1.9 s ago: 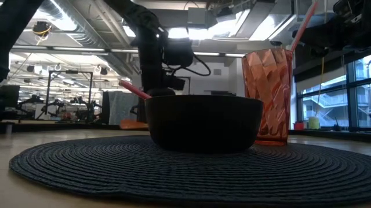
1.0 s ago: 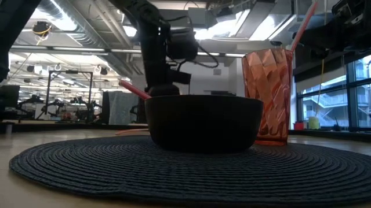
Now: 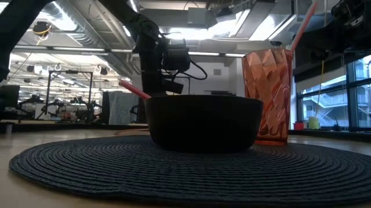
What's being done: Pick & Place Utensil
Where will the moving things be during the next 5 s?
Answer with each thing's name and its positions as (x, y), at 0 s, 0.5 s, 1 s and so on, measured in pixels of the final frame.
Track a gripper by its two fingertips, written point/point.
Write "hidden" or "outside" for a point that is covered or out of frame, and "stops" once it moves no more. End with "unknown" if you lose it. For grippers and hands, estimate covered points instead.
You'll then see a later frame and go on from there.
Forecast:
orange-handled metal spoon: (152, 132) (152, 132) (153, 118) (155, 90) (151, 47) (136, 17) (116, 22) (129, 29) (128, 31) (128, 30) (128, 23)
robot's left gripper: (155, 123)/(157, 127) (154, 131)/(155, 135) (148, 132)/(148, 132) (157, 96)/(157, 96) (158, 60)/(158, 60) (148, 15)/(148, 15) (121, 27)/(121, 27) (138, 26)/(138, 26) (134, 31)/(134, 31) stops
robot's right gripper: (293, 37)/(293, 37) (293, 37)/(293, 37) (293, 37)/(293, 37) (293, 35)/(293, 35) (294, 35)/(294, 35) (294, 35)/(294, 35) (294, 35)/(294, 35) (298, 31)/(298, 31) (298, 31)/(298, 31) (298, 30)/(298, 30) (299, 23)/(299, 23)

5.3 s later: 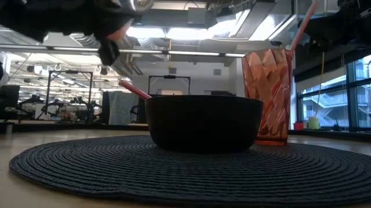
orange-handled metal spoon: (129, 13) hidden hidden hidden hidden hidden hidden hidden (215, 7) (211, 18) (203, 37)
robot's left gripper: (141, 19)/(141, 19) (179, 4)/(179, 3) outside outside outside outside outside (105, 27)/(105, 27) (192, 28)/(192, 27) (222, 21)/(223, 21) (209, 56)/(210, 56)
robot's right gripper: (299, 22)/(299, 23) (301, 10)/(301, 10) (300, 19)/(300, 20) (300, 17)/(300, 17) (300, 17)/(300, 17) (301, 16)/(300, 16) (300, 16)/(300, 16) (301, 16)/(300, 16) (300, 16)/(300, 16) (300, 23)/(299, 24) (300, 23)/(299, 23)

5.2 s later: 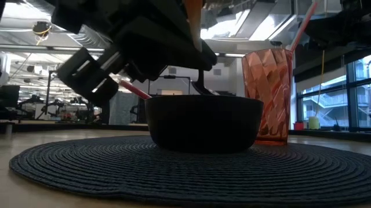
orange-handled metal spoon: (200, 44) (199, 51) (199, 55) (190, 92) (184, 97) stops
robot's left gripper: (211, 64)/(211, 63) (211, 71)/(212, 71) (211, 75)/(215, 70) (219, 66)/(225, 56) outside outside outside outside (89, 8)/(89, 8) outside (94, 9)/(94, 9)
robot's right gripper: (300, 23)/(299, 23) (300, 22)/(300, 22) (300, 21)/(300, 21) (300, 20)/(300, 21) (300, 18)/(300, 18) (302, 10)/(302, 10) (300, 22)/(300, 23) (311, 4)/(311, 4) outside stops

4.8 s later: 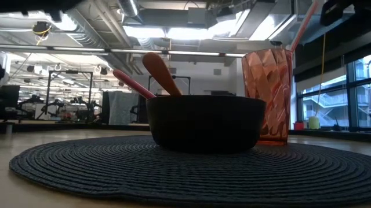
robot's left gripper: outside (96, 13)/(96, 13) (99, 40)/(99, 40) (98, 50)/(98, 50) stops
robot's right gripper: outside outside (306, 9)/(306, 10) (298, 31)/(298, 31) (301, 29)/(301, 29) (298, 31)/(297, 32) (295, 33)/(294, 35) stops

